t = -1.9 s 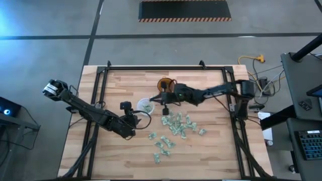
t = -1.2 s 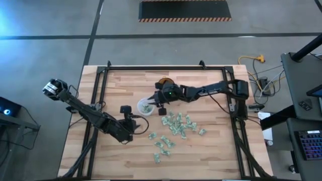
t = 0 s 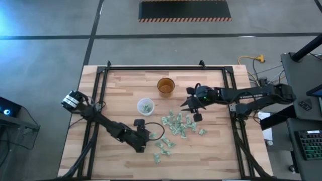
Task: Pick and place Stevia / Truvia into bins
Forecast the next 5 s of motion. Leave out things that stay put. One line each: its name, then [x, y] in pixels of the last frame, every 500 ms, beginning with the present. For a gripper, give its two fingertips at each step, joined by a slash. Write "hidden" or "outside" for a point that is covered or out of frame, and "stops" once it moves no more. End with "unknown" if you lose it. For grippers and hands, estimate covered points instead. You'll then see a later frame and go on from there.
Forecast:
green sweetener packet: [152, 135] [152, 135] [151, 133] [143, 113] [144, 106] [145, 107] stops
green sweetener packet: [171, 114] [171, 114] [171, 114] [171, 114] [172, 113] [169, 112] [166, 111] [163, 110] [153, 108] [145, 107] [144, 108]
robot's left gripper: [150, 133]/[150, 139] [150, 135]/[150, 138] [150, 133]/[150, 133] [141, 114]/[141, 114] [140, 105]/[140, 105] [140, 103]/[142, 108] [142, 109]/[144, 115] [141, 119]/[142, 126] [141, 121]/[142, 128] [141, 121]/[141, 129] [148, 131]/[147, 139]
robot's right gripper: [181, 110]/[181, 107] [180, 111]/[179, 109] [173, 110]/[173, 108] [172, 113]/[172, 108] [172, 114]/[171, 109] [173, 114]/[172, 110] [172, 111]/[172, 111] [162, 111]/[162, 111] [151, 105]/[151, 105] [148, 108]/[147, 105] [162, 114]/[160, 109]

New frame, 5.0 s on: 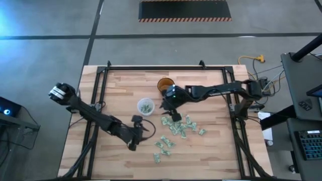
green sweetener packet: [159, 145] [159, 145] [159, 145] [158, 141] [151, 123] [147, 108] stops
green sweetener packet: [165, 121] [165, 121] [165, 121] [165, 121] [165, 121] [165, 121] [165, 121] [165, 121] [164, 122] [160, 120] [154, 115]
robot's left gripper: [148, 131]/[147, 139] [156, 138]/[154, 145] [159, 140]/[157, 147] [157, 141]/[157, 141] [149, 121]/[149, 121] [144, 104]/[144, 104] [144, 105]/[145, 109] [143, 106]/[145, 112] [141, 110]/[143, 118] [140, 112]/[142, 120] [141, 120]/[141, 127]
robot's right gripper: [162, 114]/[160, 109] [179, 114]/[178, 110] [180, 112]/[179, 109] [173, 116]/[172, 113] [169, 123]/[167, 118] [168, 125]/[166, 120] [167, 125]/[165, 120] [165, 125]/[163, 120] [164, 126]/[162, 122] [163, 124]/[163, 124] [153, 117]/[153, 117]

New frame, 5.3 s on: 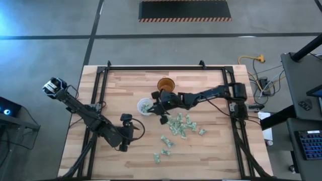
green sweetener packet: [156, 158] [156, 158] [156, 158] [156, 158] [156, 158] [156, 154] [151, 133] [147, 113] [146, 109] stops
robot's left gripper: [139, 130]/[138, 138] [139, 132]/[138, 140] [146, 139]/[144, 146] [155, 152]/[151, 158] [158, 154]/[154, 160] [157, 155]/[155, 159] [154, 145]/[154, 145] [145, 112]/[145, 112] [143, 104]/[143, 105] [143, 106]/[145, 113] [141, 126]/[141, 133]
robot's right gripper: [147, 111]/[147, 111] [146, 111]/[146, 109] [157, 116]/[154, 111] [176, 121]/[174, 116] [184, 118]/[183, 114] [186, 117]/[185, 113] [186, 117]/[185, 113] [185, 116]/[183, 112] [183, 119]/[182, 115] [173, 125]/[172, 121] [169, 123]/[167, 120]

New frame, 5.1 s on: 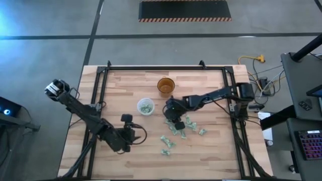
green sweetener packet: [169, 120] [169, 120] [165, 118] [154, 113] [150, 111] [148, 110] stops
green sweetener packet: [165, 140] [165, 140] [165, 140] [165, 140] [165, 140] [165, 140] [165, 140] [165, 140] [165, 141] [164, 136] [157, 126]
robot's left gripper: [141, 128]/[140, 136] [141, 129]/[140, 137] [140, 129]/[140, 137] [140, 129]/[140, 137] [141, 129]/[140, 137] [141, 129]/[141, 137] [157, 137]/[155, 144] [163, 136]/[161, 143] [163, 137]/[162, 142] [162, 137]/[162, 137] [151, 120]/[151, 120]
robot's right gripper: [168, 121]/[167, 119] [170, 120]/[169, 118] [165, 117]/[165, 117] [156, 113]/[156, 113] [147, 106]/[147, 106] [155, 109]/[153, 104] [178, 115]/[177, 111] [186, 110]/[186, 107] stops

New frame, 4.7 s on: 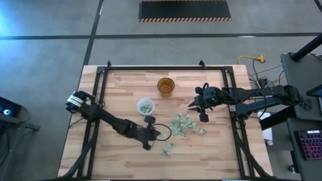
green sweetener packet: [163, 134] [154, 121] [145, 107] stops
green sweetener packet: [177, 123] [177, 123] [177, 123] [177, 123] [177, 123] [177, 123] [176, 122] [175, 122] [174, 121] [164, 116] [153, 111]
robot's left gripper: [160, 133]/[160, 133] [144, 114]/[144, 114] [141, 107]/[142, 108] [143, 110]/[145, 115] [144, 118]/[145, 124] [144, 119]/[145, 125] [144, 119]/[145, 125] [144, 120]/[145, 125] [143, 121]/[144, 126] [139, 136]/[139, 142] [138, 138]/[137, 144]
robot's right gripper: [189, 109]/[188, 107] [188, 109]/[188, 107] [187, 108]/[186, 106] [184, 121]/[183, 119] [179, 124]/[178, 122] [178, 125]/[177, 123] [177, 124]/[177, 123] [178, 123]/[177, 122] [176, 122]/[176, 122] [158, 115]/[158, 115] [144, 108]/[144, 108]

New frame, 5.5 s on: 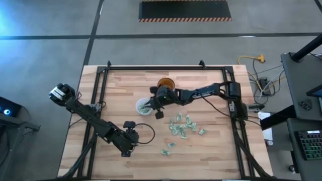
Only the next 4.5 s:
green sweetener packet: [172, 121] [172, 121] [172, 121] [172, 121] [172, 121] [172, 121] [171, 121] [164, 118] [146, 108] [141, 106]
robot's left gripper: [138, 138]/[138, 144] [146, 137]/[145, 143] [157, 130]/[157, 136] [168, 122]/[169, 127] [170, 119]/[171, 125] [170, 120]/[171, 124] [170, 122]/[170, 123] [164, 118]/[164, 118] [147, 110]/[147, 110] [142, 108]/[142, 108]
robot's right gripper: [145, 106]/[145, 105] [161, 115]/[159, 110] [187, 120]/[186, 117] [193, 110]/[193, 108] stops

